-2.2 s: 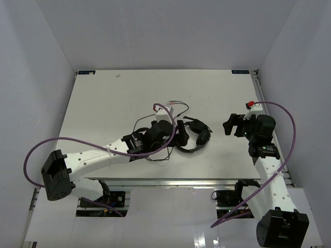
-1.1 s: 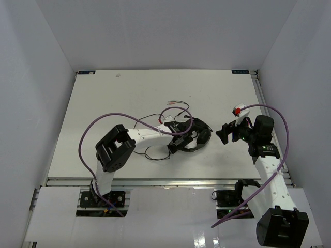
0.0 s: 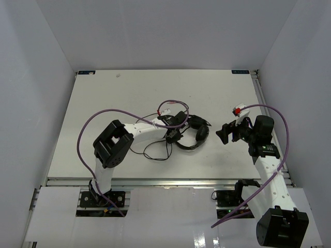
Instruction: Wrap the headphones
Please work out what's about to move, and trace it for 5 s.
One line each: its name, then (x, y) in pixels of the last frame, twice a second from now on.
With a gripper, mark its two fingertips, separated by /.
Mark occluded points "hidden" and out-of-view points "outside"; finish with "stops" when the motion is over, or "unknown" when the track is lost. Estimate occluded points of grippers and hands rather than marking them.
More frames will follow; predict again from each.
black wired headphones: (190, 132) (190, 135) (174, 130) (163, 124) (159, 102) (154, 85) (152, 76) (149, 69) (125, 71) (108, 71) (121, 83)
robot's left gripper: (175, 141)/(175, 141) (175, 134)/(175, 134) (145, 121)/(145, 121) (143, 116)/(143, 116) (139, 95)/(139, 95) (127, 77)/(127, 77) (124, 76)/(124, 76) (121, 65)/(121, 65) (102, 70)/(102, 70) (83, 71)/(83, 71) (84, 85)/(84, 85)
robot's right gripper: (216, 132)/(229, 123) (212, 137)/(223, 126) (211, 116)/(213, 96) (177, 123)/(174, 105) (155, 139)/(148, 131) (148, 112)/(151, 95) (172, 109)/(176, 93) (172, 145)/(169, 128) (166, 134)/(166, 133) (223, 74)/(224, 74) (208, 103)/(222, 96)

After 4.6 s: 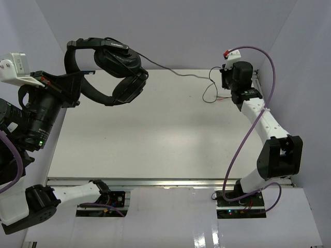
black wired headphones: (107, 71) (123, 85) (160, 97) (155, 92) (149, 88) (148, 85) (148, 74) (145, 46) (135, 43) (139, 58) (151, 87)
robot's left gripper: (82, 71)/(82, 71) (88, 85)/(88, 85) (136, 91)/(136, 91) (132, 88)/(132, 88) (120, 86)/(120, 86) (128, 83)/(128, 83) (119, 77)/(119, 77) (114, 45)/(114, 45) (100, 33)/(100, 33) (122, 86)/(122, 86) (138, 105)/(138, 105)
robot's right gripper: (224, 76)/(224, 76) (207, 103)/(220, 95) (167, 108)/(168, 93) (151, 106)/(152, 91) (162, 105)/(168, 89) (150, 128)/(147, 111) (148, 150)/(142, 135) (154, 169)/(148, 162) (155, 160)/(153, 153) (176, 120)/(178, 113) (169, 105)/(170, 99)

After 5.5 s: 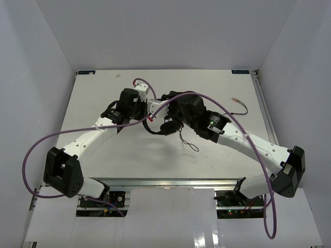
black wired headphones: (163, 114) (163, 118) (163, 122) (163, 124) (162, 129) (163, 132) (163, 129) (166, 122) (170, 114) (172, 108) (171, 93)
robot's left gripper: (147, 113)/(147, 113) (148, 117)/(148, 117) (147, 118)/(147, 118) (148, 120)/(148, 120) (149, 123)/(149, 123) (150, 124)/(150, 124) (150, 120)/(150, 120) (151, 113)/(151, 113) (160, 110)/(160, 110) (157, 96)/(157, 96) (152, 87)/(152, 87)
robot's right gripper: (170, 97)/(171, 91) (170, 95)/(172, 89) (170, 100)/(172, 94) (166, 100)/(167, 94) (165, 100)/(168, 88) (164, 97)/(167, 86) (167, 97)/(169, 91) (169, 107)/(170, 102) (166, 107)/(168, 102) (163, 117)/(163, 112) (163, 117)/(162, 112)

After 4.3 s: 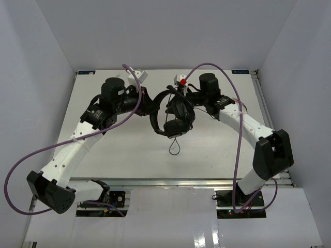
black wired headphones: (172, 113) (171, 98) (170, 86) (160, 63) (147, 35) (141, 40) (146, 87) (161, 113) (167, 119) (171, 123) (172, 119)
robot's left gripper: (159, 107)/(159, 107) (154, 89)/(154, 89) (150, 82)/(150, 82) (136, 50)/(136, 50) (123, 39)/(123, 39) (116, 43)/(116, 43) (125, 90)/(125, 90) (143, 109)/(143, 109) (150, 113)/(150, 113) (157, 120)/(157, 120) (155, 112)/(155, 112)
robot's right gripper: (165, 111)/(166, 106) (163, 116)/(162, 111) (162, 120)/(160, 116) (164, 135)/(161, 128) (164, 138)/(162, 131) (160, 138)/(160, 135) (164, 113)/(164, 112) (174, 88)/(174, 88) (178, 81)/(178, 80) (168, 85)/(169, 84) (179, 90)/(179, 90)

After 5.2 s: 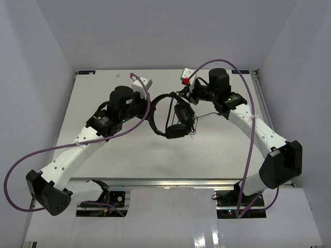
black wired headphones: (172, 116) (174, 94) (175, 73) (168, 63) (160, 52) (148, 49) (144, 60) (146, 92) (160, 119) (170, 131) (173, 128)
robot's left gripper: (155, 108)/(155, 108) (157, 88)/(157, 88) (154, 70)/(154, 70) (147, 60)/(147, 60) (134, 52)/(134, 52) (125, 45)/(125, 45) (119, 64)/(119, 64) (127, 95)/(127, 95) (145, 117)/(145, 117) (154, 124)/(154, 124) (157, 128)/(157, 128)
robot's right gripper: (178, 94)/(179, 93) (163, 102)/(163, 100) (159, 120)/(158, 117) (161, 139)/(160, 137) (161, 142)/(161, 141) (163, 140)/(163, 140) (169, 141)/(169, 141) (172, 121)/(172, 121) (174, 96)/(174, 96) (178, 89)/(178, 89) (172, 93)/(172, 93)

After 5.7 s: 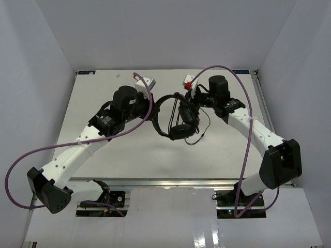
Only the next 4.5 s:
black wired headphones: (176, 117) (184, 81) (179, 64) (177, 58) (162, 55) (153, 71) (157, 103) (167, 118) (170, 126) (169, 129)
robot's left gripper: (159, 109)/(159, 109) (164, 75)/(164, 75) (156, 60)/(156, 60) (152, 54)/(152, 54) (137, 54)/(137, 54) (129, 69)/(129, 69) (138, 100)/(138, 100) (153, 114)/(153, 114) (155, 118)/(155, 118) (156, 118)/(156, 118)
robot's right gripper: (179, 103)/(179, 103) (166, 116)/(166, 115) (161, 132)/(161, 131) (162, 139)/(161, 138) (166, 138)/(166, 138) (171, 126)/(171, 126) (181, 103)/(181, 103) (178, 100)/(178, 100) (174, 101)/(175, 100) (174, 103)/(174, 102)

